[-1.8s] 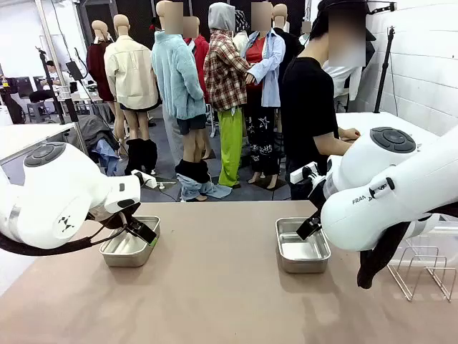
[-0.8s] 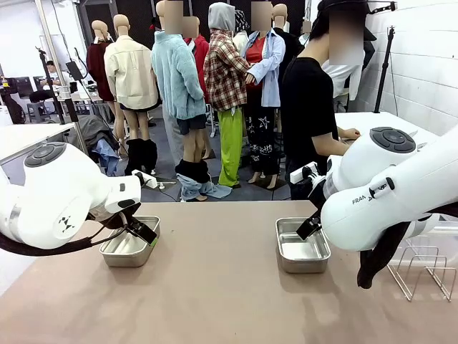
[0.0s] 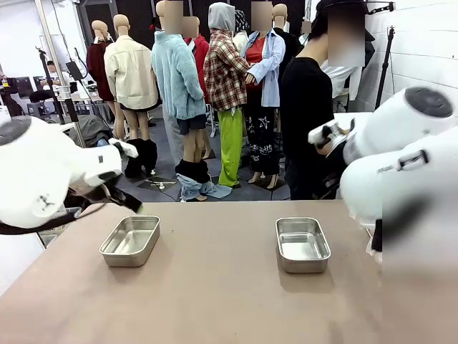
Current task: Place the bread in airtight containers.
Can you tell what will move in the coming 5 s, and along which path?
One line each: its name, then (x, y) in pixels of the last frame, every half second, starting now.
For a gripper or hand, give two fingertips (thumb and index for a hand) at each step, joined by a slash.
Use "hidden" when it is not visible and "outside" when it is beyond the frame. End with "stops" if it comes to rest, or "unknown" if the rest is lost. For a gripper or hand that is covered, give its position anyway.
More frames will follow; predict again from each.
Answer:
golden croissant: hidden (384, 148) (378, 143) (357, 145) (337, 146) (316, 148) (270, 153) (242, 161) (229, 167) (216, 173) (211, 177)
golden croissant: hidden (371, 140) (367, 133) (358, 136) (348, 138) (339, 140) (299, 150) (278, 161) (269, 167) (257, 173) (252, 176)
metal baking tray: hidden (386, 150) (380, 143) (364, 145) (347, 147) (331, 149) (283, 156) (253, 165) (239, 171) (226, 177) (223, 181)
metal tongs: hidden (402, 153) (393, 147) (362, 148) (331, 148) (301, 149) (241, 152) (205, 158) (188, 165) (174, 173) (169, 177)
hand on the left: outside (396, 153)/(395, 162) (389, 148)/(385, 158) (357, 146)/(353, 157) (325, 145)/(320, 156) (293, 143)/(288, 156) (244, 147)/(234, 155) (217, 154)/(200, 154) (203, 161)/(183, 160) (188, 168)/(167, 168) (182, 172)/(162, 174)
hand on the right: outside (356, 138)/(361, 135) (353, 131)/(357, 128) (351, 133)/(356, 131) (350, 135)/(356, 134) (348, 137)/(355, 136) (316, 151)/(323, 150) (300, 163)/(308, 166) (291, 169)/(301, 172) (278, 175)/(289, 177) (273, 177)/(285, 179)
robot's left gripper: (142, 211)/(118, 199) (86, 192)/(58, 182) (67, 204)/(37, 197) stops
robot's right gripper: (342, 180)/(316, 196) (445, 147)/(408, 158) outside outside stops

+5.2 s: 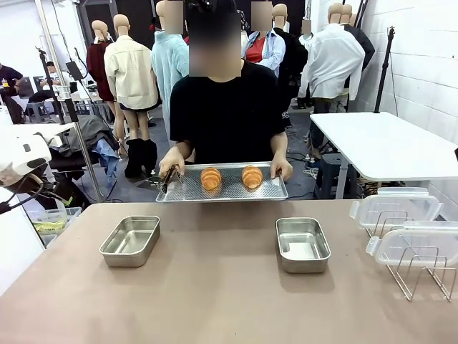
golden croissant: (210, 178) (210, 178) (218, 175) (225, 172) (228, 169) stops
golden croissant: (252, 177) (251, 177) (258, 174) (265, 172) (268, 168) stops
metal baking tray: (223, 182) (223, 181) (230, 178) (237, 175) (240, 173) stops
metal tongs: (169, 178) (170, 177) (177, 174) (184, 170) (187, 168) stops
hand on the left: (182, 173)/(161, 176) (182, 173)/(161, 174) (190, 170)/(169, 172) (197, 167)/(177, 169) (200, 166)/(180, 166) stops
hand on the right: (273, 178)/(284, 180) (272, 177)/(284, 179) (280, 171)/(290, 177) (287, 166)/(297, 174) (291, 162)/(299, 171) stops
robot's left gripper: (68, 202)/(37, 194) (68, 202)/(37, 194) (74, 178)/(43, 169) (79, 180)/(47, 166) (84, 209)/(51, 202) (86, 208)/(53, 202) (113, 230)/(84, 225) (126, 235)/(99, 232) (127, 240)/(100, 238) stops
robot's right gripper: outside outside outside/(449, 129) (425, 116)/(387, 125) (388, 167)/(351, 172) (381, 174)/(344, 178) (348, 210)/(313, 212) (337, 227)/(304, 228) (332, 237)/(300, 239) (336, 240)/(305, 242) (335, 245)/(304, 246)

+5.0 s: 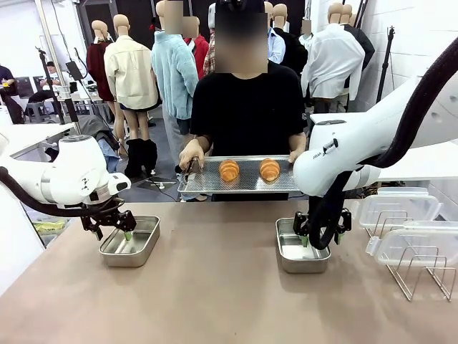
stainless steel container: (130, 242) (130, 242) (129, 241) (126, 242) (126, 242) (126, 242) (126, 236) (121, 214) (118, 202) stops
stainless steel container: (303, 245) (303, 245) (300, 246) (300, 246) (300, 246) (300, 245) (301, 238) (308, 213) (312, 198) stops
metal tongs: (189, 169) (189, 169) (189, 169) (189, 169) (189, 168) (188, 168) (188, 167) (186, 166) (183, 161) (198, 151) (213, 154)
hand on the left: (203, 167)/(182, 168) (203, 167)/(182, 168) (203, 167)/(182, 168) (203, 167)/(182, 168) (203, 166)/(182, 167) (202, 165)/(182, 166) (201, 165)/(181, 165) (200, 163)/(180, 164) (196, 159)/(176, 161) (205, 145)/(192, 153) (212, 145)/(202, 154)
robot's left gripper: (129, 240)/(102, 239) (127, 240)/(106, 240) (119, 241)/(112, 240) (115, 240)/(115, 240) (116, 240)/(115, 240) (116, 240)/(115, 240) (117, 231)/(116, 231) (105, 206)/(104, 206) stops
robot's right gripper: (335, 245)/(304, 246) (329, 246)/(307, 247) (320, 245)/(314, 246) (318, 245)/(316, 245) (318, 245)/(316, 245) (318, 245)/(316, 245) (316, 234)/(315, 234) (326, 201)/(324, 201) (331, 198)/(329, 198) stops

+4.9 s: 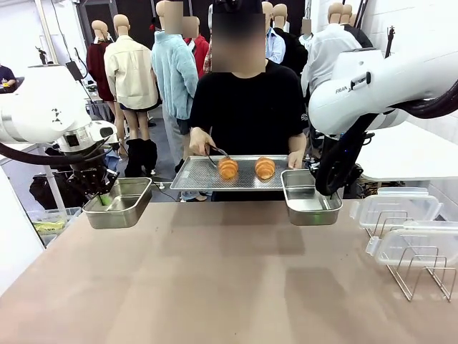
stainless steel container: (118, 203) (118, 203) (118, 203) (118, 203) (118, 203) (118, 203) (118, 203) (118, 203) (118, 203) (127, 230) (136, 241)
golden croissant: (228, 168) (214, 159) (147, 146) (139, 165) (131, 183) (124, 201) (124, 201) (124, 201) (124, 201) (133, 229) (141, 241)
golden croissant: (265, 168) (266, 170) (267, 171) (265, 171) (263, 171) (261, 171) (256, 172) (250, 172) (260, 171) (276, 169) (280, 167)
metal baking tray: (235, 173) (237, 174) (238, 176) (236, 176) (234, 176) (232, 176) (227, 177) (222, 178) (231, 176) (248, 173) (253, 172)
metal tongs: (215, 156) (203, 150) (146, 138) (157, 144) (169, 151) (180, 158) (176, 160) (172, 163) (180, 161) (196, 159) (203, 158)
hand on the left: (215, 146)/(205, 155) (202, 142)/(192, 153) (157, 133)/(139, 133) (168, 139)/(151, 142) (179, 145)/(162, 151) (190, 150)/(174, 161) (184, 153)/(170, 164) (177, 155)/(165, 168) (190, 153)/(175, 164) (209, 154)/(191, 158) (215, 151)/(198, 156)
hand on the right: (291, 167)/(298, 171) (292, 168)/(299, 171) (293, 168)/(300, 171) (291, 168)/(298, 172) (289, 169)/(296, 172) (287, 169)/(294, 173) (282, 170)/(288, 173) (276, 171)/(283, 174) (286, 168)/(293, 172) (302, 167)/(308, 169) (306, 166)/(313, 168)
robot's left gripper: (106, 204)/(105, 204) (106, 204)/(105, 204) (106, 204)/(105, 204) (106, 204)/(105, 204) (106, 204)/(105, 204) (106, 204)/(105, 204) (106, 204)/(105, 204) (106, 204)/(105, 204) (106, 204)/(105, 204) (115, 229)/(114, 229) (125, 242)/(124, 242)

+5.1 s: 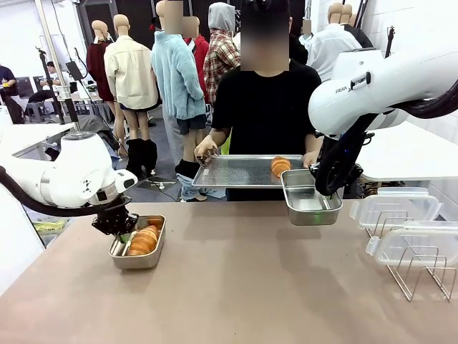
golden croissant: (281, 167) (279, 167) (276, 167) (274, 168) (271, 168) (273, 171) (274, 171) (275, 168) (279, 157) (290, 168) (295, 183)
metal baking tray: (253, 171) (253, 172) (250, 172) (247, 173) (244, 173) (245, 178) (246, 178) (245, 178) (249, 179) (251, 180) (253, 181)
metal tongs: (204, 158) (200, 158) (200, 158) (199, 159) (199, 159) (217, 153) (252, 159) (255, 159) (256, 153) (265, 156) (270, 158)
hand on the left: (216, 150)/(198, 156) (212, 153)/(193, 157) (210, 153)/(192, 158) (209, 153)/(191, 158) (208, 153)/(190, 159) (219, 148)/(205, 159) (248, 150)/(240, 162) (249, 153)/(240, 162) (248, 145)/(241, 157) (258, 146)/(248, 159) (263, 146)/(252, 160)
hand on the right: (306, 166)/(313, 168) (303, 166)/(311, 168) (301, 166)/(308, 168) (299, 166)/(306, 169) (296, 166)/(303, 169) (297, 167)/(304, 170) (298, 168)/(305, 170) (297, 168)/(304, 170) (299, 167)/(306, 169) (301, 166)/(307, 168) (302, 165)/(309, 167)
robot's left gripper: (125, 242)/(124, 242) (125, 243)/(124, 243) (126, 244)/(123, 244) (123, 224)/(106, 225) (92, 197)/(70, 197) (55, 194)/(32, 197) stops

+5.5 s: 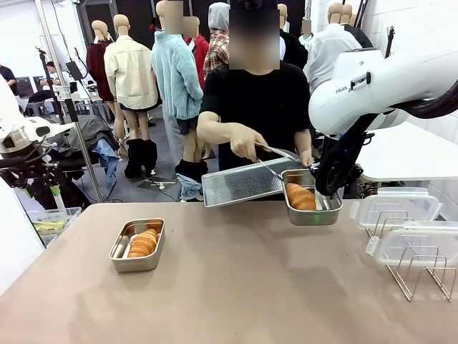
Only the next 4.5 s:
stainless steel container: (311, 198) (311, 198) (311, 198) (311, 198) (311, 198) (309, 204) (304, 220) (306, 236) (303, 242) (303, 242)
golden croissant: (301, 198) (301, 198) (301, 198) (301, 199) (301, 199) (299, 205) (294, 220) (296, 237) (293, 243) (293, 243)
metal baking tray: (255, 182) (248, 182) (241, 183) (235, 183) (235, 180) (250, 178) (267, 178) (262, 176) stops
metal tongs: (274, 159) (245, 161) (217, 162) (188, 163) (190, 164) (210, 164) (244, 171) (260, 170) (256, 171) (252, 171)
hand on the left: (268, 147)/(255, 160) (243, 151)/(230, 164) (218, 155)/(205, 168) (193, 158)/(180, 172) (194, 158)/(181, 172) (213, 159)/(202, 172) (235, 165)/(231, 177) (249, 168)/(245, 178) (237, 162)/(231, 173) (209, 168)/(210, 179)
hand on the right: (304, 165)/(311, 166) (298, 166)/(305, 168) (292, 168)/(299, 170) (286, 169)/(293, 172) (288, 168)/(295, 171) (300, 167)/(307, 169) (305, 154)/(312, 158) (308, 155)/(314, 158) (305, 156)/(311, 160) (305, 159)/(312, 164)
robot's right gripper: (330, 198)/(329, 198) (330, 198)/(329, 198) (330, 198)/(329, 198) (330, 198)/(329, 198) (330, 198)/(329, 198) (328, 205)/(327, 205) (322, 221)/(321, 221) (324, 237)/(322, 237) (326, 235)/(315, 235) (337, 214)/(309, 215)

